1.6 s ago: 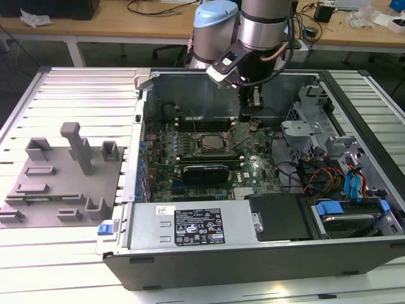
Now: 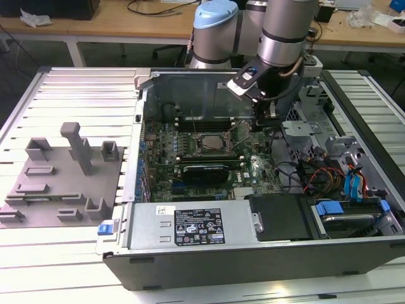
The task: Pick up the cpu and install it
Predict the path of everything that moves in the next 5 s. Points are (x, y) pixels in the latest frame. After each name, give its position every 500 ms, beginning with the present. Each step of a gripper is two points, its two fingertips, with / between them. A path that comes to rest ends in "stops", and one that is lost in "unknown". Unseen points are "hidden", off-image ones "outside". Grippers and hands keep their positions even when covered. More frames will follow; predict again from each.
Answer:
metal CPU socket retention frame: (239, 135) (239, 135) (239, 135) (238, 135) (237, 134) (234, 133) (231, 132) (228, 131) (216, 140) (213, 142) (213, 142)
gripper: (256, 131)/(256, 131) (255, 130)/(255, 130) (254, 130)/(254, 130) (252, 130)/(252, 130) (250, 130)/(250, 130) (248, 130)/(248, 130) (242, 130)/(242, 130) (236, 129)/(236, 129) (230, 130)/(230, 129) stops

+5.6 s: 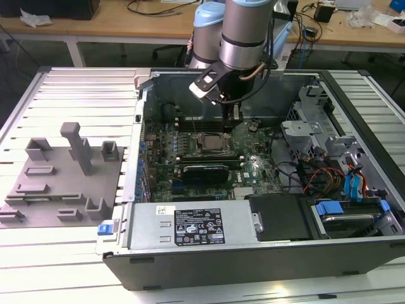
gripper: (226, 133)/(226, 132) (223, 134)/(223, 134) (220, 136)/(220, 136) stops

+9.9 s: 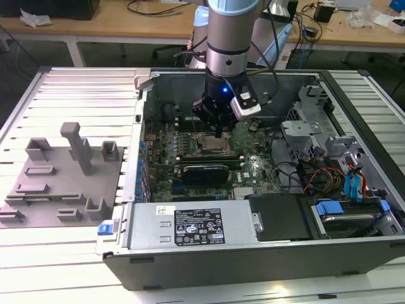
gripper: (218, 137)/(218, 137) (217, 137)/(217, 137) (215, 137)/(215, 138) (211, 139)/(211, 139) (210, 139)/(210, 139) (210, 139)/(210, 139) (207, 141)/(206, 141) (203, 142)/(203, 142) stops

